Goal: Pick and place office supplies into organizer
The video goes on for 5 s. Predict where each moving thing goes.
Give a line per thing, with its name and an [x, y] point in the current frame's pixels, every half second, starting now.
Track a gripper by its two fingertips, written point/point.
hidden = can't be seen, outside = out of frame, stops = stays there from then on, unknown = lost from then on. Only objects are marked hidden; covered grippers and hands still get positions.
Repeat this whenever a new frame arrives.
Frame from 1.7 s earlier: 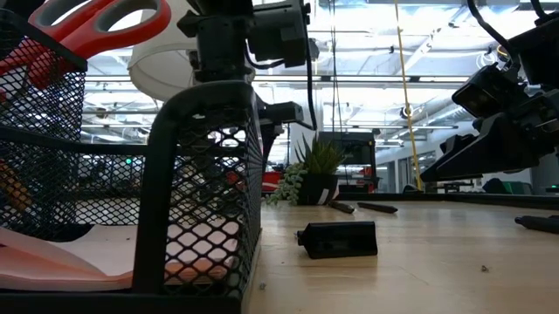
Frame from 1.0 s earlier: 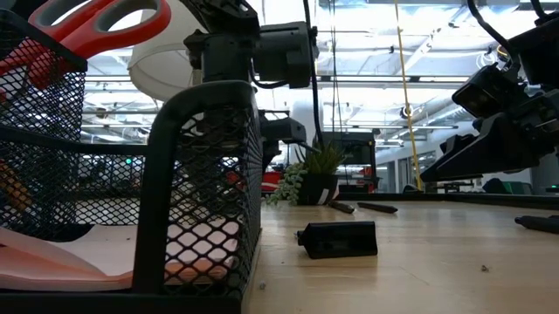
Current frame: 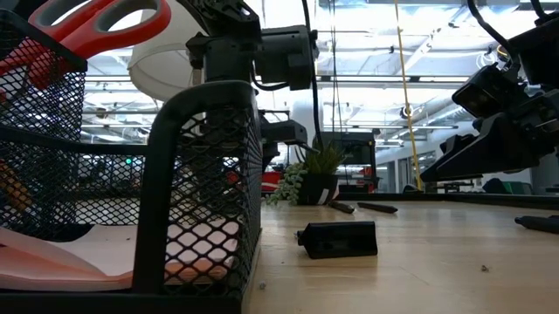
robot's left gripper: [224, 216]/[252, 216] [219, 225]/[246, 224] [217, 222]/[242, 221] [222, 187]/[243, 183] [225, 131]/[243, 121] [199, 57]/[216, 37] outside outside outside outside outside

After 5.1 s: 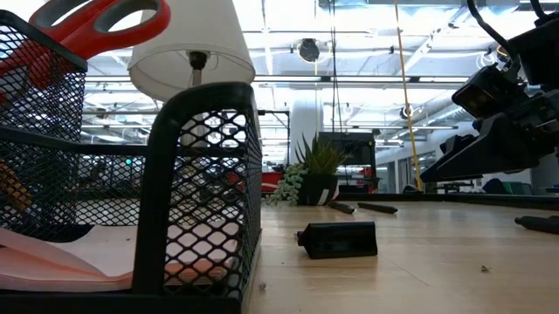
robot's left gripper: outside outside outside outside [288, 70]/[307, 51] [324, 102]/[341, 89] [334, 88]/[353, 71] [337, 84]/[355, 65] [318, 95]/[333, 78] [334, 102]/[351, 89] [345, 108]/[362, 94]

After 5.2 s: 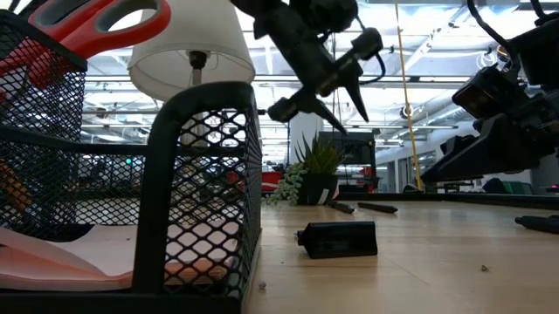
robot's left gripper: [349, 131]/[367, 118] [347, 56]/[360, 37] outside outside outside outside outside outside outside outside outside
robot's right gripper: [444, 182]/[428, 186] [444, 181]/[428, 186] [424, 186]/[413, 175] [400, 48]/[394, 82] [377, 3]/[372, 34] outside/[411, 32] [544, 25]/outside outside outside outside outside

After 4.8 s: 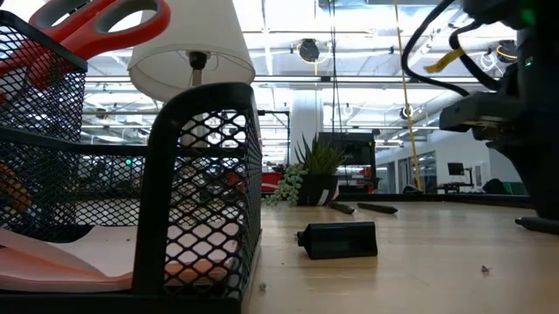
black marker: hidden hidden hidden hidden [525, 206] [489, 188] [358, 119] hidden hidden hidden hidden
robot's right gripper: outside outside outside [520, 206]/[529, 208] [481, 191]/[486, 193] [464, 182]/[468, 184] [319, 88]/[321, 92] outside outside outside outside

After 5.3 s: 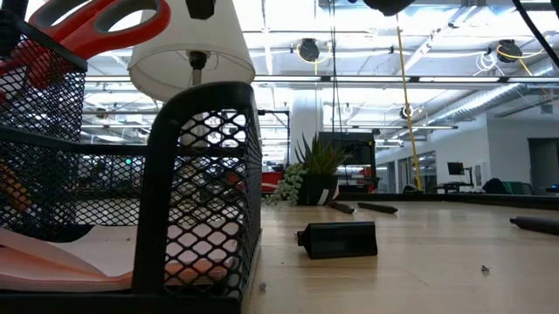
black marker: [10, 22] [7, 131] hidden hidden hidden hidden hidden hidden hidden hidden hidden
black marker: [540, 225] [540, 225] [540, 225] [540, 225] [540, 225] [540, 225] [540, 225] [542, 225] [544, 225] [546, 226] [520, 227]
robot's right gripper: outside outside outside outside outside [552, 18]/outside [527, 165]/outside [526, 213]/outside [532, 223]/outside [557, 234]/outside [479, 221]/[485, 222]

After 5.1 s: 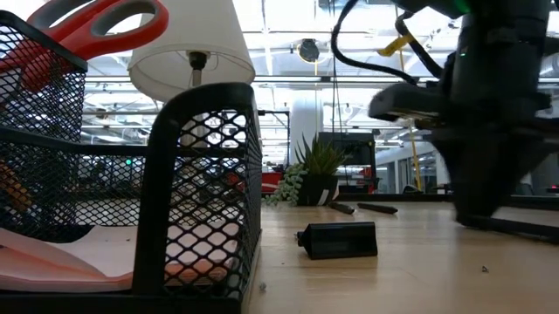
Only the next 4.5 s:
black marker: [513, 228] [404, 216] [363, 145] [323, 74] [283, 3] [176, 4] [68, 6] [27, 14] [22, 125] [17, 199]
robot's right gripper: [464, 218]/[469, 219] [359, 190]/[363, 192] [290, 99]/[292, 101] outside outside outside outside outside outside outside

